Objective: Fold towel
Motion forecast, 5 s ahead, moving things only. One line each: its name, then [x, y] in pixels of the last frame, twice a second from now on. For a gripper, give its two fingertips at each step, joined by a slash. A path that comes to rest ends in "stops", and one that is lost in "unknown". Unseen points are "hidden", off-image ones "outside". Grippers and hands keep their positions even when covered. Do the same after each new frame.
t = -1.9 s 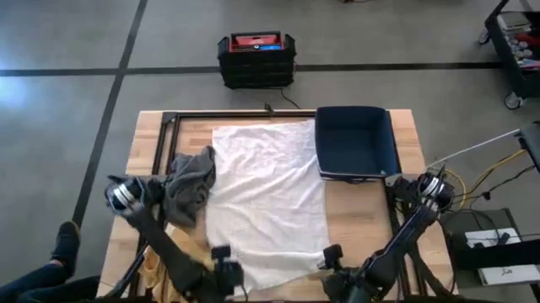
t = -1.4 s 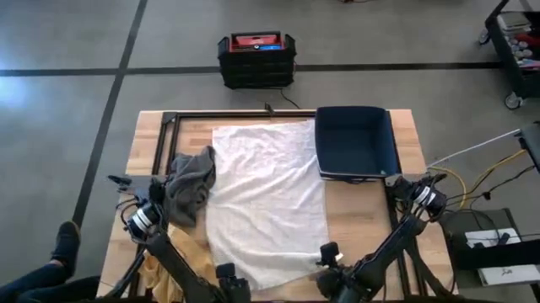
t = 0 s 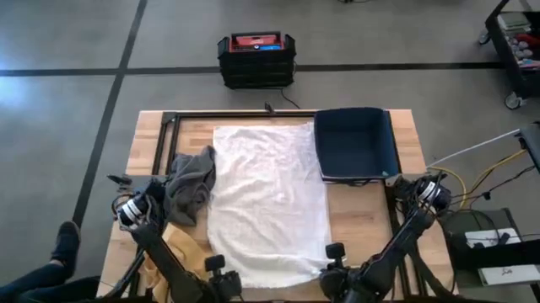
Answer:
white checked towel: [268, 207] [269, 215] [269, 218] [269, 219] [269, 219] [267, 221] [267, 227] [267, 215] [266, 206] [266, 198] [267, 192]
left gripper: [232, 280]/[235, 282] [216, 289]/[219, 290] [213, 293]/[216, 295] [214, 294]/[217, 296] [213, 295]/[215, 296] [201, 300]/[203, 301] outside [208, 282]/[210, 284] [210, 225]/[212, 227] [211, 176]/[214, 178] [209, 160]/[211, 162]
right gripper: [321, 270]/[324, 273] [323, 284]/[326, 287] [321, 279]/[326, 289] [319, 280]/[324, 290] [323, 284]/[326, 289] [325, 290]/[327, 292] [335, 297]/[337, 300] [319, 254]/[321, 257] [301, 214]/[304, 216] [286, 177]/[289, 180] [284, 155]/[286, 157]

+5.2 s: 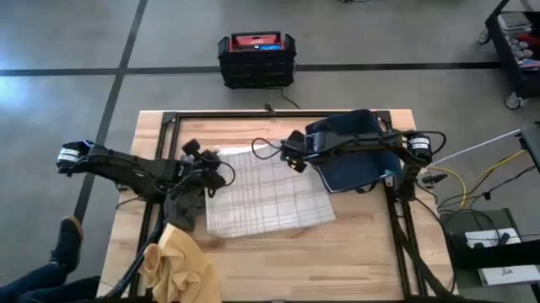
white checked towel: [267, 190] [267, 189] [267, 189] [267, 188] [267, 187] [277, 206] [286, 225] [293, 241] stops
gray towel: [189, 190] [189, 190] [188, 190] [188, 190] [187, 190] [194, 193] [200, 196] [204, 194] [197, 171] stops
left gripper: [208, 154]/[210, 156] [205, 151]/[208, 153] [203, 149]/[207, 151] [205, 157]/[213, 167] [210, 188]/[216, 199] [214, 199]/[219, 207] [218, 210]/[221, 215] [220, 211]/[223, 215] [214, 175]/[219, 182] [220, 177]/[226, 187] [226, 182]/[233, 192]
right gripper: [283, 146]/[284, 148] [282, 143]/[283, 146] [281, 141]/[283, 144] [284, 139]/[284, 152] [295, 194]/[295, 207] [303, 214]/[304, 226] [310, 234]/[312, 245] [316, 250]/[318, 261] [313, 253]/[316, 263] [314, 250]/[317, 260] [315, 248]/[317, 258]

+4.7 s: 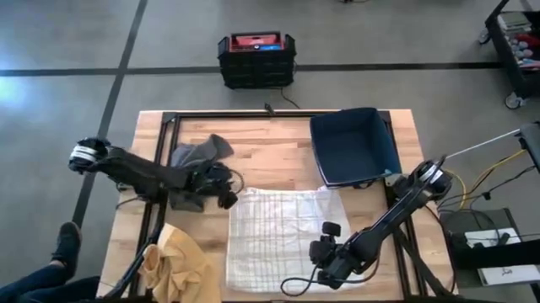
white checked towel: [292, 241] [293, 241] [293, 241] [294, 242] [280, 239] [280, 238] [284, 238] stops
left gripper: [222, 178]/[229, 189] [230, 185]/[236, 194] [237, 191]/[242, 199] [252, 190]/[255, 198] [238, 192]/[241, 196] [235, 197]/[238, 200] [236, 203]/[239, 206] [220, 212]/[223, 215] [220, 209]/[224, 216] [217, 215]/[221, 223] [213, 224]/[218, 231]
right gripper: [315, 248]/[317, 258] [315, 248]/[317, 258] [315, 248]/[317, 258] [315, 247]/[318, 258] [318, 244]/[321, 254] [321, 242]/[323, 252] [323, 241]/[325, 251] stops

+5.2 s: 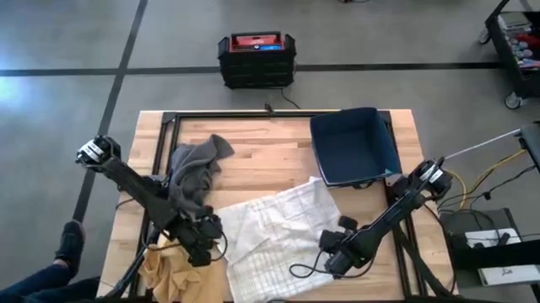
white checked towel: [286, 242] [285, 242] [284, 241] [282, 240] [282, 240] [282, 240] [282, 240] [280, 239] [275, 237] stops
left gripper: [212, 228]/[216, 235] [222, 239]/[226, 246] [220, 245]/[224, 252] [220, 237]/[225, 247] [230, 233]/[236, 243] [244, 241]/[249, 246] [251, 243]/[253, 246] [234, 229]/[236, 231] [213, 222]/[215, 224] [211, 220]/[215, 226] [217, 228]/[224, 243]
right gripper: [324, 238]/[327, 248] [312, 240]/[314, 250] [309, 238]/[311, 248] [304, 241]/[307, 251] stops

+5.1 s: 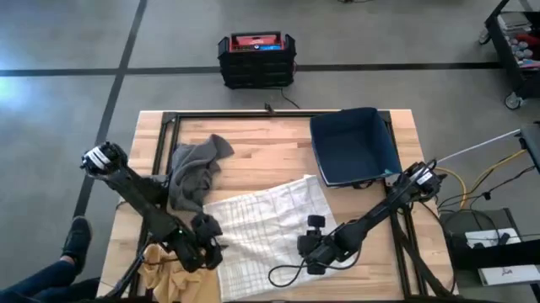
white checked towel: [274, 237] [273, 239] [273, 239] [273, 237] [273, 237] [273, 236] [272, 236] [273, 237] [278, 240] [282, 243] [285, 245]
left gripper: [218, 230]/[226, 247] [205, 231]/[213, 243] [219, 220]/[226, 235] [219, 199]/[225, 213] [217, 209]/[225, 224] [215, 223]/[221, 237] [215, 222]/[222, 238] [218, 224]/[226, 242] [224, 229]/[232, 250] [229, 235]/[237, 257] [233, 250]/[240, 273]
right gripper: [302, 242]/[305, 252] [307, 240]/[310, 250] [305, 238]/[307, 248] [308, 240]/[310, 250] [302, 215]/[304, 227] [286, 189]/[288, 200] [289, 197]/[291, 208] [295, 208]/[297, 219] [304, 221]/[306, 233] [313, 235]/[315, 247] [302, 217]/[305, 229]

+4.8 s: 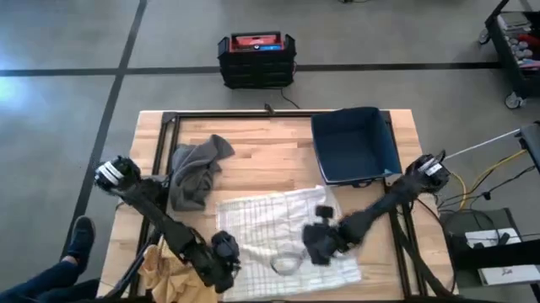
left gripper: [234, 244]/[240, 268] [233, 258]/[240, 279] [230, 261]/[237, 279] [228, 243]/[235, 260] [226, 225]/[233, 242] [229, 216]/[238, 229] [254, 244]/[256, 261] [234, 289]/[248, 295] [232, 298]/[248, 301] [235, 297]/[248, 300] [232, 292]/[242, 295]
right gripper: [307, 231]/[310, 242] [295, 198]/[297, 210] [293, 196]/[294, 208] [307, 218]/[309, 230] [321, 240]/[323, 251] [333, 262]/[336, 274] [335, 272]/[340, 285] [342, 275]/[348, 288] stops

